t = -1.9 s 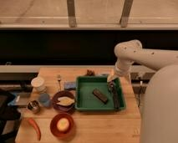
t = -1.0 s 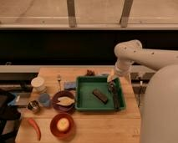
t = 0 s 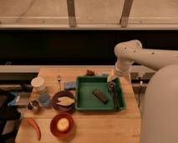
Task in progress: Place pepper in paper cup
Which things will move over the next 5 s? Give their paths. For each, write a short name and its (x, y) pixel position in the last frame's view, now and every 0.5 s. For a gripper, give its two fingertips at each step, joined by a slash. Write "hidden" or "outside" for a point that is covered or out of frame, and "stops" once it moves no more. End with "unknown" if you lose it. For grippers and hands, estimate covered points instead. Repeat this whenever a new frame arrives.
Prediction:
robot's right gripper: (111, 81)/(130, 82) (109, 81)/(128, 81) (91, 85)/(109, 78) (72, 94)/(90, 83) (72, 94)/(90, 83) (59, 103)/(75, 88) (45, 115)/(59, 96) (42, 119)/(55, 99) (34, 122)/(48, 102) (32, 125)/(46, 105) (31, 128)/(46, 108)

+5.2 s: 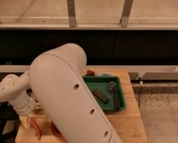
red chili pepper: (36, 128) (36, 128) (36, 128) (36, 128) (36, 128) (36, 128) (38, 129) (41, 124) (47, 111) (51, 94) (50, 82)
robot's right gripper: (31, 128)/(46, 108) (31, 130)/(46, 110) (30, 132)/(45, 112) (29, 133)/(45, 114) (29, 132)/(45, 114) (31, 129)/(40, 118) (38, 125)/(38, 124) (39, 123)/(40, 122) (47, 108)/(48, 107) (54, 89)/(55, 89) (49, 75)/(50, 74)

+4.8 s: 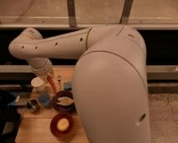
red chili pepper: (52, 83) (48, 79) (48, 78) (44, 75) (41, 74) (38, 75) (34, 75) (32, 74) (37, 74) (40, 77) (39, 79)
robot's right gripper: (53, 80)/(54, 79) (48, 74)/(49, 73) (48, 74)/(49, 73) (44, 68)/(45, 67) (41, 66)/(42, 66) (38, 67)/(39, 67) (34, 67)/(35, 66) (31, 68)/(31, 67) (37, 68)/(37, 67) (37, 73)/(42, 67) (32, 78)/(45, 67)

